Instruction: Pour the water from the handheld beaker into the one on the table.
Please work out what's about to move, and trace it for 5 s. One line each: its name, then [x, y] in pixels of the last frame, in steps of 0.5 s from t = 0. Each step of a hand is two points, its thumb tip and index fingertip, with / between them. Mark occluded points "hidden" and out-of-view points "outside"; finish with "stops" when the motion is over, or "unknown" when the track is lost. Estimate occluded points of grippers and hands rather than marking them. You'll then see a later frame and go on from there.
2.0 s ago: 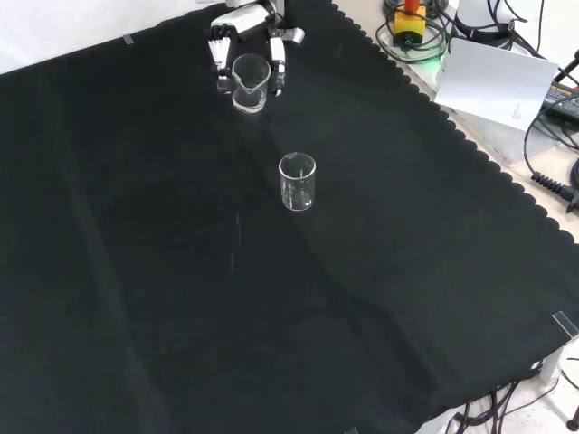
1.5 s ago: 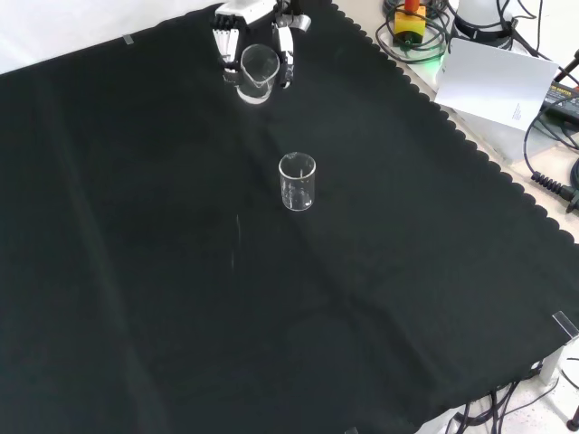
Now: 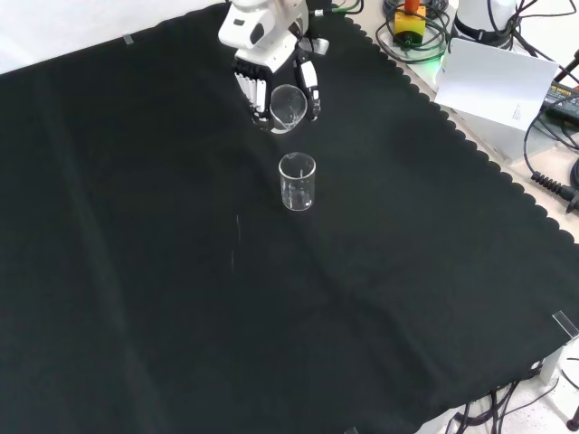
clear glass beaker: [287, 109] [297, 122] [298, 122] [297, 124] [295, 127] [293, 129] stops
white and black five-fingered robot hand: [313, 118]/[266, 128] [323, 128]/[277, 141] [324, 128]/[278, 143] [323, 130]/[276, 145] [321, 133]/[273, 149] [318, 134]/[271, 151] [318, 135]/[271, 153] stops

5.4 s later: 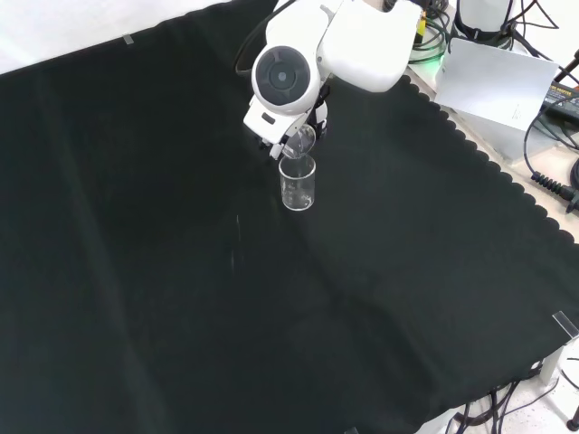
clear glass beaker: [296, 135] [296, 136] [295, 137] [294, 137] [294, 137] [295, 137] [294, 135] [293, 133] [293, 130] [289, 125] [282, 120]
white and black five-fingered robot hand: [321, 137]/[274, 158] [321, 137]/[274, 160] [320, 137]/[273, 162] [320, 137]/[273, 162] [319, 137]/[272, 162] [320, 137]/[273, 162] [319, 134]/[272, 160] [318, 132]/[271, 157] [318, 130]/[269, 155] [315, 127]/[265, 146] [308, 125]/[258, 139]

